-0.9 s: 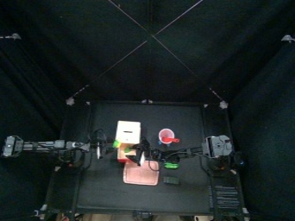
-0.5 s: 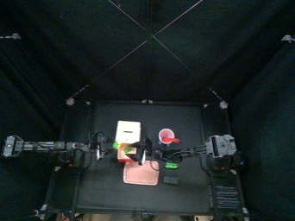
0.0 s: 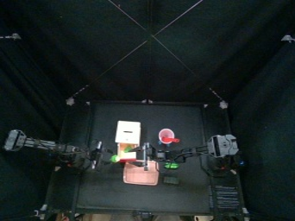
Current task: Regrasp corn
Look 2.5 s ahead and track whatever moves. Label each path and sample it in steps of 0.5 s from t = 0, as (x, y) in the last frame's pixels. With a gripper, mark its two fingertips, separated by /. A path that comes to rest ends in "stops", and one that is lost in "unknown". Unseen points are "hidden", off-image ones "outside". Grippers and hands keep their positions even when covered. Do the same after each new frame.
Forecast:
right gripper: (128, 151)/(127, 162) (125, 151)/(125, 163) (122, 152)/(122, 164) (120, 153)/(121, 165) (119, 154)/(120, 165) (117, 155)/(118, 165)

